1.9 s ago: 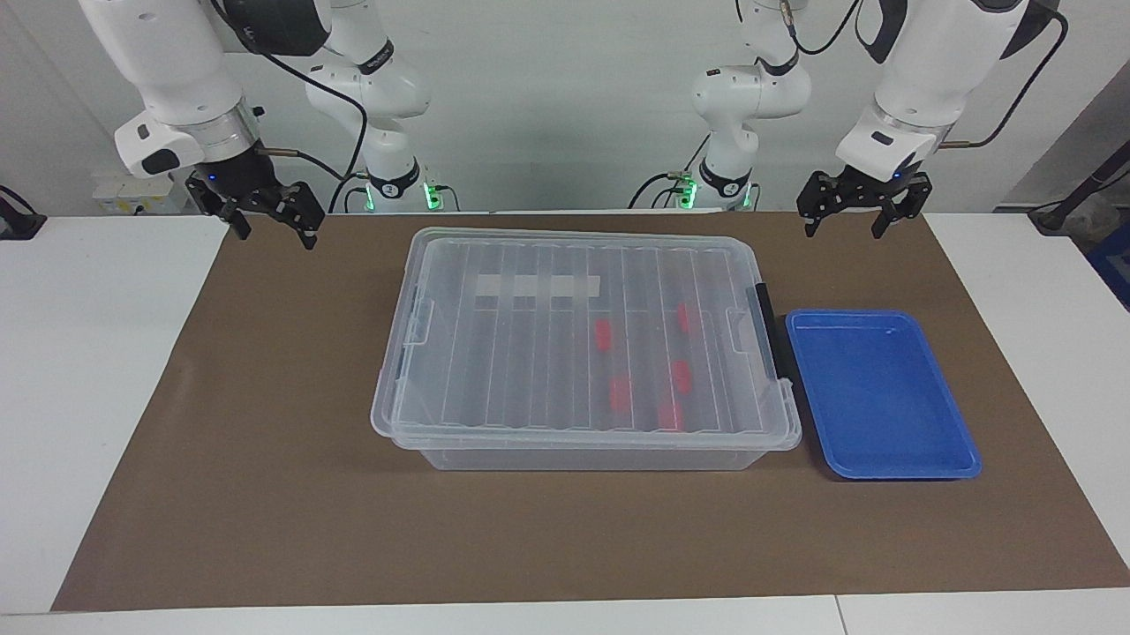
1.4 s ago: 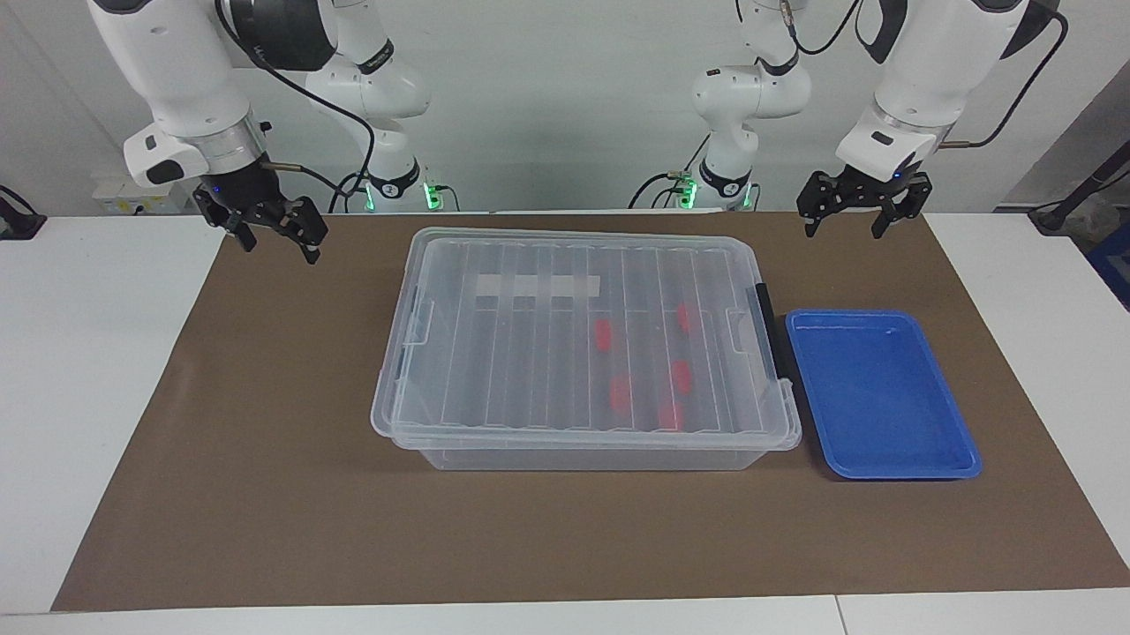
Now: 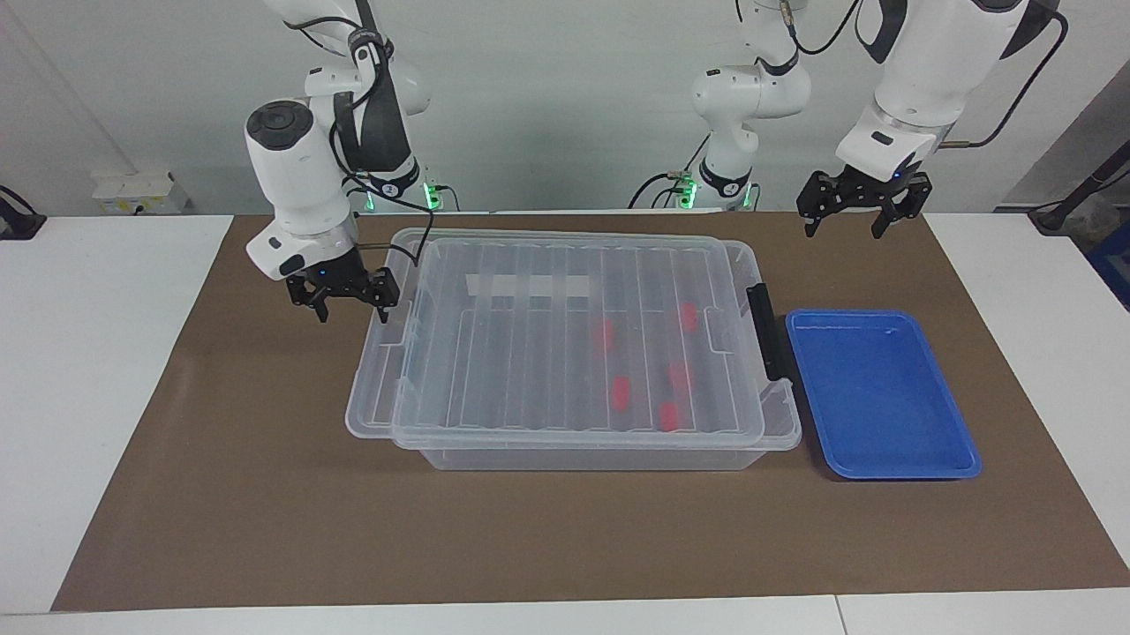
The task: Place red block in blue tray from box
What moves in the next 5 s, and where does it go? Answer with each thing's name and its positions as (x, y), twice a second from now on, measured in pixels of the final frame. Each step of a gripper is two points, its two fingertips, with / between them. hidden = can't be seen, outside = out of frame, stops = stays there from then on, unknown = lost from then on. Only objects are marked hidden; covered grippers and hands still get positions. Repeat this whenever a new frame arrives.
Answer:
clear plastic box lid: (558, 333) (488, 333) (452, 332) (441, 332) stops
robot's left gripper: (814, 232)/(876, 232) (814, 232)/(876, 232) (814, 232)/(876, 232) (814, 232)/(876, 232) (814, 232)/(876, 232) (814, 232)/(877, 232) (814, 231)/(876, 231) (777, 237)/(837, 234) (711, 272)/(766, 271) (677, 324)/(728, 322) (674, 359)/(723, 356)
robot's right gripper: (326, 318)/(382, 319) (262, 323)/(320, 318) (220, 323)/(280, 316) (212, 322)/(272, 316) (203, 319)/(264, 314) (236, 282)/(299, 283) (240, 237)/(306, 244) stops

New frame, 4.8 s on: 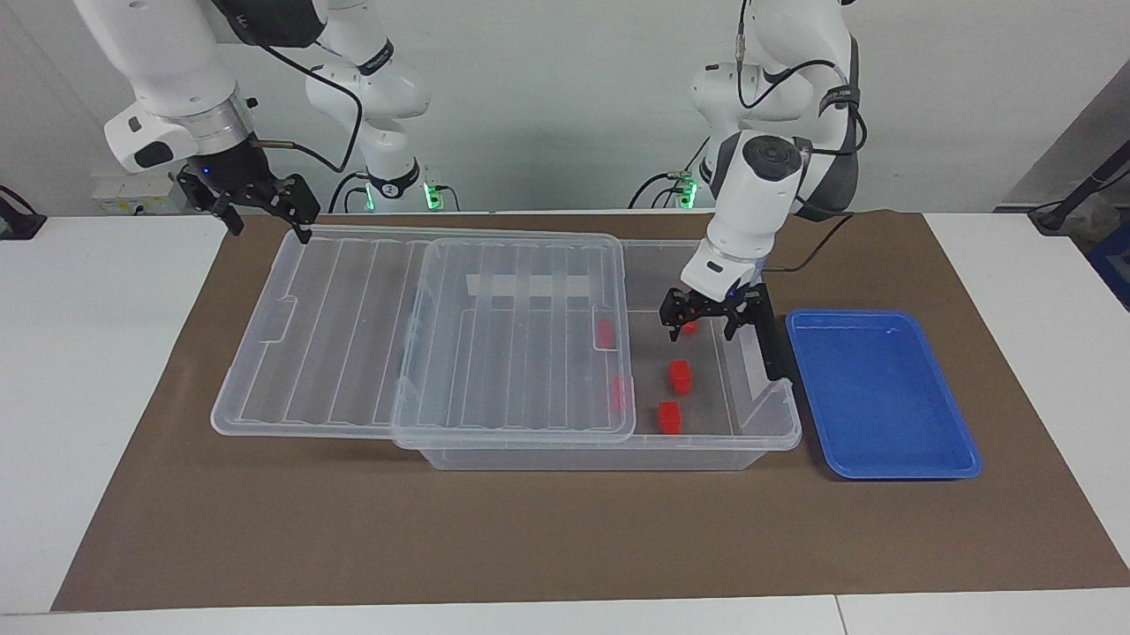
clear plastic box lid: (433, 332) (433, 332) (433, 332) (433, 332) (433, 332) (433, 332) (433, 332) (453, 332) (486, 333) (520, 333) (561, 333)
red block: (680, 376) (680, 376) (680, 376) (680, 376) (683, 375) (695, 356) (727, 304) (831, 286) (904, 310) (935, 341) (908, 366)
robot's left gripper: (676, 339)/(727, 338) (662, 375)/(710, 371) (657, 383)/(705, 381) (664, 388)/(696, 386) (674, 387)/(691, 385) (687, 367)/(705, 364) (712, 315)/(730, 309) (814, 289)/(834, 286) (904, 317)/(926, 317) (930, 354)/(951, 354) (892, 382)/(910, 381)
robot's right gripper: (241, 230)/(304, 238) (241, 230)/(304, 238) (240, 236)/(296, 244) (251, 281)/(255, 282) (219, 305)/(220, 306) (234, 316)/(234, 316) (243, 321)/(243, 321) (261, 323)/(262, 323) (298, 324)/(298, 325) (339, 323)/(340, 323) (384, 316)/(385, 316)

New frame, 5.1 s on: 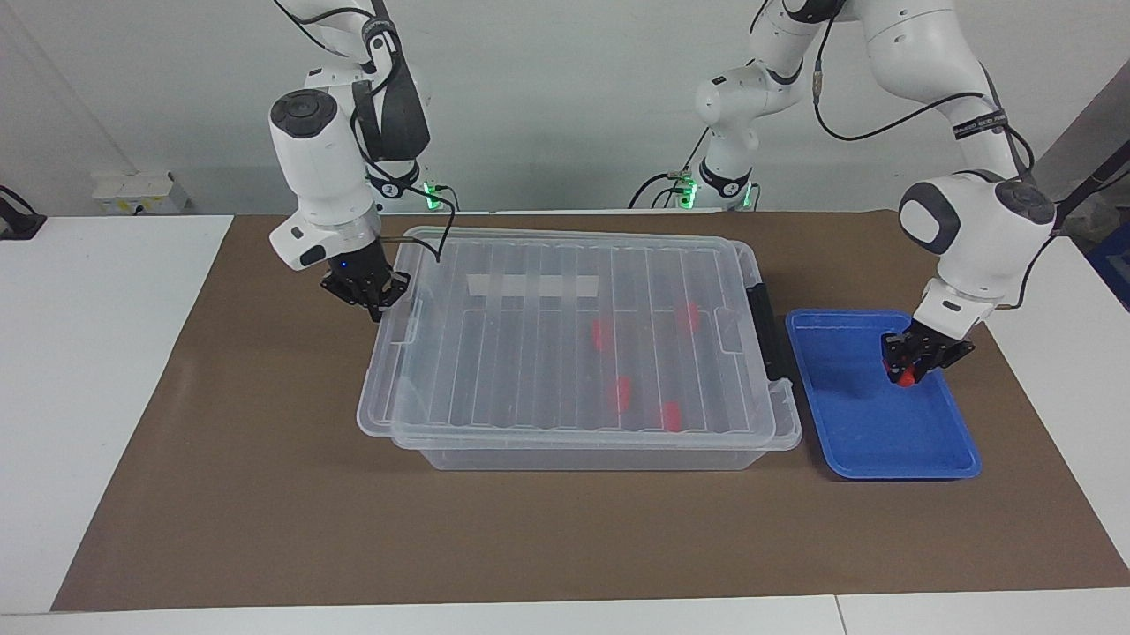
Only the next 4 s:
red block: (902, 370) (873, 383) stops
robot's left gripper: (887, 384)/(905, 383) (868, 392)/(886, 392) (865, 393)/(882, 392) (855, 390)/(900, 389) (870, 339)/(922, 339) (813, 289)/(869, 287) (784, 277)/(839, 273) stops
robot's right gripper: (389, 316)/(389, 316) (395, 313)/(395, 313) (358, 302)/(359, 302) (288, 286)/(323, 294) (232, 251)/(290, 264) (215, 243)/(277, 254) (224, 235)/(285, 245) (234, 236)/(293, 246) (236, 239)/(295, 248)

